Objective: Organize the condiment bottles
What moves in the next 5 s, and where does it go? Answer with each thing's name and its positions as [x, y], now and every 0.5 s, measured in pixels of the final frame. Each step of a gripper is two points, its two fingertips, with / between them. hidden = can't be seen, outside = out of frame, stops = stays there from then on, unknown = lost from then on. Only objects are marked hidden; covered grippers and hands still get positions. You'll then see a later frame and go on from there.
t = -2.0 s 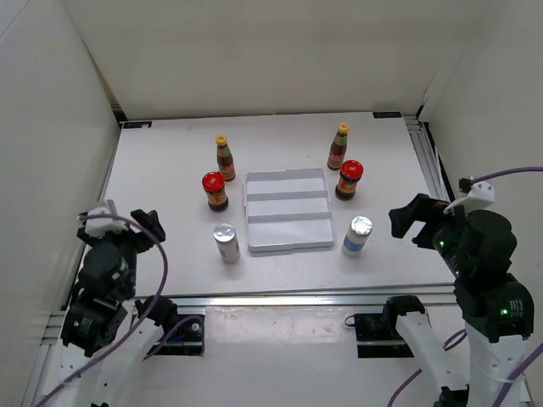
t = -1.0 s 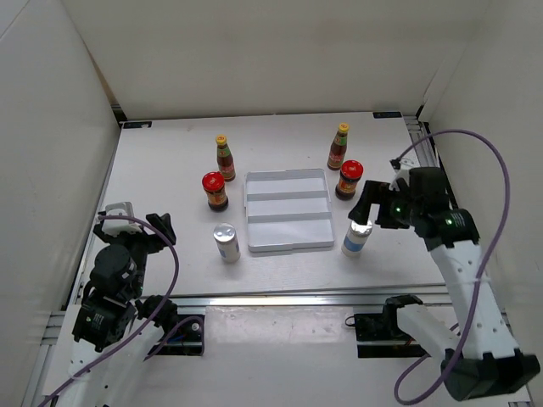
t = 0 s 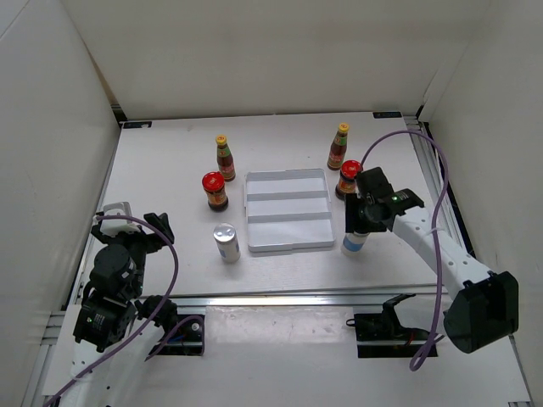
white shaker with silver lid and blue label: [356, 236] [348, 207] [332, 215] [323, 220] stops
white shaker with silver lid: [227, 242] [227, 242] [227, 242] [227, 242] [227, 242] [227, 242] [227, 242] [227, 242] [227, 242] [227, 242] [231, 230]
robot's left gripper: [131, 219]/[164, 213] [131, 219]/[164, 213] [131, 219]/[164, 213] [131, 220]/[164, 213] [131, 220]/[164, 213] [131, 220]/[164, 213] [130, 219]/[164, 213] [166, 194]/[197, 192] [220, 212]/[248, 218] [209, 222]/[237, 226] [216, 230]/[235, 232]
robot's right gripper: [348, 229]/[366, 229] [344, 203]/[365, 201] [317, 214]/[336, 210] [312, 215]/[331, 210] [309, 215]/[336, 208] [318, 213]/[337, 208] [314, 213]/[341, 207] [330, 200]/[364, 196] [333, 222]/[366, 220] [327, 235]/[358, 234] [326, 237]/[357, 238]

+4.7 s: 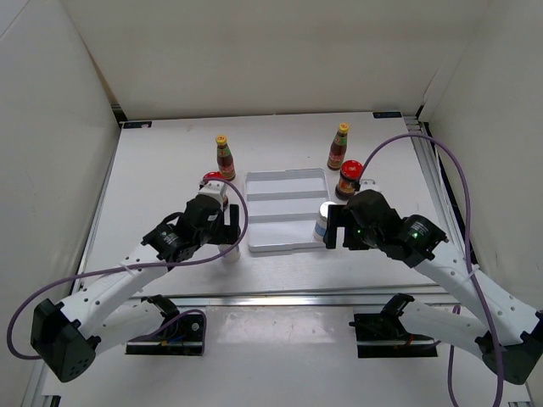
white shaker with silver lid: [227, 242] [233, 221] [242, 210] [257, 225] stops
sauce jar with red lid: [349, 180] [349, 180] [349, 180] [349, 180] [349, 180] [349, 180] [349, 180] [349, 180] [348, 180] [351, 177] [332, 175]
robot's left gripper: [211, 227]/[239, 231] [214, 230]/[235, 232] [232, 190]/[254, 194] [248, 206]/[268, 210] [246, 209]/[273, 214] [200, 187]/[232, 192] [161, 212]/[195, 214] stops
robot's right gripper: [325, 238]/[356, 238] [328, 239]/[360, 240] [330, 239]/[362, 242] [331, 241]/[362, 243] [331, 240]/[363, 243] [347, 207]/[383, 208] [353, 169]/[385, 171] [339, 174]/[368, 175] [336, 178]/[361, 178] [340, 179]/[361, 179] [329, 166]/[351, 165]

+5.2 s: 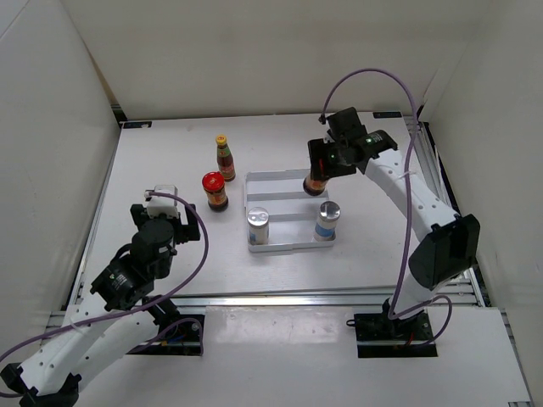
sauce jar with red lid: [318, 174] [316, 190] stops
sauce jar with red lid: [216, 191] [216, 191] [216, 191] [216, 191] [216, 191] [216, 191] [216, 191] [218, 189] [220, 173] [249, 173] [256, 182]
robot's left gripper: [159, 212]/[193, 212] [160, 212]/[193, 213] [160, 212]/[194, 212] [172, 210]/[205, 213] [198, 181]/[227, 185] [205, 180]/[231, 184] [202, 181]/[228, 184] [206, 183]/[226, 184] [199, 179]/[221, 179] [233, 161]/[255, 163] [242, 171]/[263, 174]
robot's right gripper: [313, 177]/[334, 173] [310, 192]/[329, 188] [309, 192]/[330, 189] [317, 173]/[347, 171] [333, 203]/[364, 206] [339, 201]/[370, 205] [340, 201]/[372, 206] [341, 201]/[372, 206] [342, 201]/[374, 206] [346, 201]/[377, 207] [353, 203]/[384, 210]

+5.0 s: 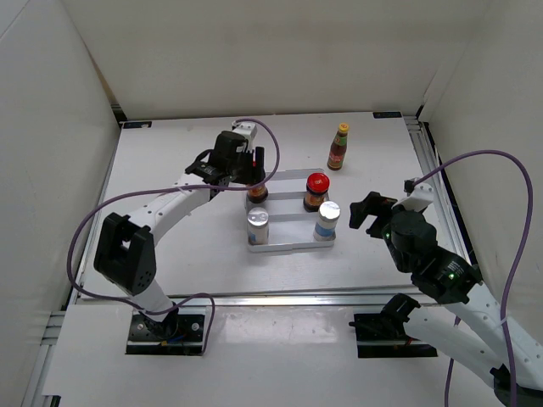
sauce jar with red lid: [256, 182] [260, 182] [261, 187] [260, 191] [259, 193] stops
robot's left gripper: [243, 172]/[264, 175] [247, 173]/[267, 175] [247, 182]/[267, 185] [240, 191]/[261, 195] [244, 184]/[265, 188] [244, 167]/[271, 172] [180, 141]/[214, 142] [158, 201]/[190, 200] [159, 195]/[191, 193] stops
robot's right gripper: [353, 204]/[384, 210] [352, 204]/[384, 210] [352, 204]/[384, 210] [349, 205]/[381, 210] [349, 205]/[381, 210] [349, 205]/[381, 211] [347, 173]/[385, 171] [341, 115]/[372, 116] [323, 130]/[350, 128] [333, 140]/[349, 139] [340, 140]/[352, 140]

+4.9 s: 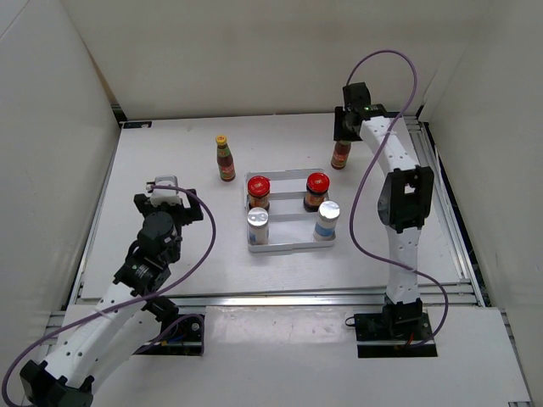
sauce bottle with yellow cap: [343, 146] [341, 137] [317, 163] [313, 168] stops
sauce bottle with yellow cap: [225, 159] [225, 159] [225, 159] [225, 159] [225, 159] [225, 159] [225, 159] [225, 159] [223, 158] [218, 158] [235, 147]
robot's left gripper: [160, 195]/[193, 192] [162, 195]/[194, 193] [161, 195]/[194, 193] [161, 195]/[194, 193] [163, 196]/[195, 194] [185, 160]/[216, 162] [215, 144]/[242, 146] [208, 148]/[234, 148] [212, 152]/[227, 152] [208, 152]/[223, 152] [232, 139]/[247, 141]
robot's right gripper: [339, 139]/[352, 139] [336, 129]/[350, 129] [312, 158]/[324, 155] [309, 164]/[322, 162] [301, 145]/[329, 142] [350, 161]/[384, 163] [354, 179]/[387, 180] [353, 185]/[384, 185] [355, 191]/[386, 192] [351, 193]/[381, 194] [350, 197]/[379, 198]

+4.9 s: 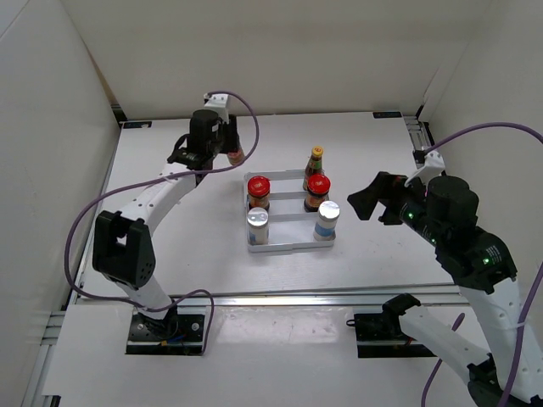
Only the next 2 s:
sauce bottle with yellow cap: [232, 143] [247, 162] [257, 172] stops
robot's left gripper: [222, 136]/[238, 137] [254, 157]/[268, 160] [250, 161]/[264, 165] [242, 153]/[267, 160] [198, 121]/[231, 123]

